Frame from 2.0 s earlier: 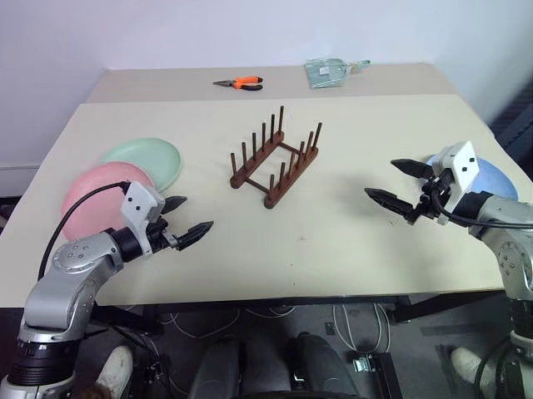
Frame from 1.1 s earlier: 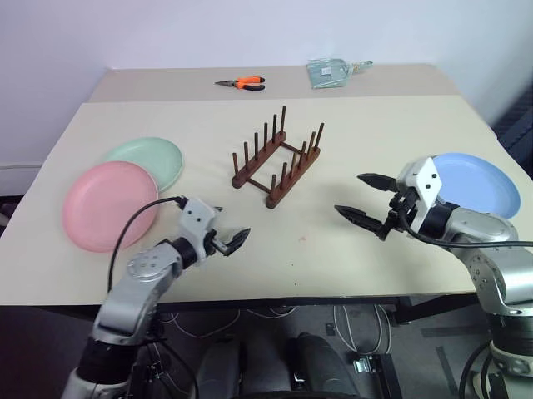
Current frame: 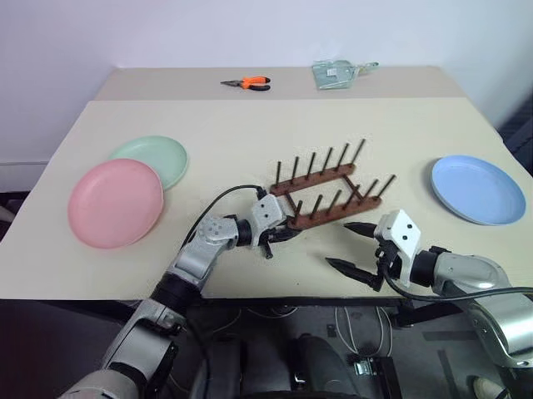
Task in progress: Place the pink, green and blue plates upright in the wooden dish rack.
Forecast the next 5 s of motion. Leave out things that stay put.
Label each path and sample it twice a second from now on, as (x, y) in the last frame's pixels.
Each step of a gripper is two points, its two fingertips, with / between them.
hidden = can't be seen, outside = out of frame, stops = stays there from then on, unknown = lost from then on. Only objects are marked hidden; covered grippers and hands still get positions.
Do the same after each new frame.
wooden dish rack: (330, 188) (328, 180) (328, 180) (321, 170) (319, 161) stops
pink plate: (111, 206) (111, 206) (111, 206) (111, 206) (111, 206) (111, 205) (119, 200) (162, 169) (245, 101) (267, 101) (330, 54)
left gripper: (289, 216)/(301, 230) (296, 214)/(302, 225) (307, 232)/(311, 240) (296, 208)/(300, 214) (249, 179)/(264, 185) (148, 184)/(174, 194) (87, 226)/(102, 235) (122, 193)/(128, 199) (189, 114)/(193, 120) (180, 117)/(189, 120) (131, 118)/(158, 112)
right gripper: (343, 224)/(325, 259) (347, 222)/(330, 248) (352, 213)/(347, 221) (349, 193)/(345, 198) (337, 183)/(325, 200) (314, 183)/(295, 217) (301, 191)/(286, 225) (291, 181)/(280, 218) (268, 146)/(263, 188) (278, 147)/(280, 156) (330, 99)/(323, 104)

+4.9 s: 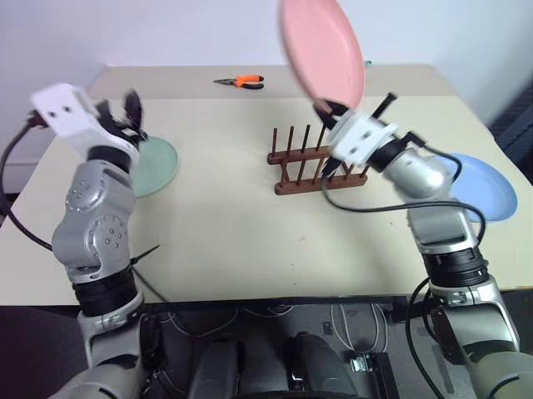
pink plate: (322, 48) (363, 76) (364, 103) (367, 120) (370, 125) stops
green plate: (133, 168) (133, 168) (133, 168) (133, 168) (138, 166) (153, 156) (198, 126) (244, 95) (291, 46) (325, 63) (338, 106)
left gripper: (103, 101)/(133, 90) (240, 185)/(257, 199) (248, 200)/(264, 216) (210, 182)/(237, 193) (151, 176)/(178, 182) (127, 176)/(140, 181) (148, 141)/(165, 138) (168, 106)/(190, 95) (102, 79)/(127, 64) (241, 199)/(257, 216) (255, 203)/(271, 223)
right gripper: (321, 100)/(314, 105) (369, 98)/(360, 101) (373, 103)/(359, 112) (409, 67)/(376, 92) (347, 102)/(319, 146) (262, 169)/(253, 217) (269, 154)/(265, 187) (276, 139)/(277, 157) (291, 106)/(292, 114) (333, 96)/(324, 101) (348, 121)/(338, 126)

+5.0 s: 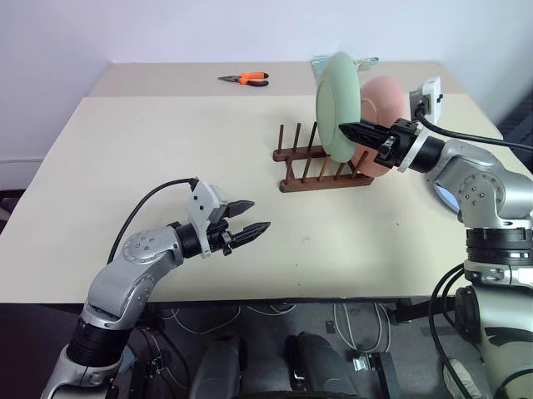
green plate: (338, 106) (338, 128) stops
blue plate: (472, 187) (472, 187) (472, 187) (471, 182) (486, 71) (334, 55) (297, 89) (299, 81) (293, 103) (297, 126) (297, 129)
left gripper: (255, 203)/(271, 223) (255, 205)/(271, 225) (260, 207)/(275, 229) (273, 208)/(286, 231) (266, 211)/(280, 234) (254, 206)/(268, 227) (252, 203)/(267, 224) (252, 203)/(267, 224) (252, 202)/(266, 223) (252, 201)/(266, 221) (244, 198)/(260, 218)
right gripper: (348, 121)/(338, 126) (369, 114)/(351, 126) (452, 112)/(425, 130) (450, 173)/(440, 182) (456, 98)/(450, 104) (331, 66)/(323, 70) (300, 86)/(292, 88) (301, 68)/(294, 70) (296, 87)/(287, 90) (300, 90)/(280, 97) (348, 99)/(324, 128)

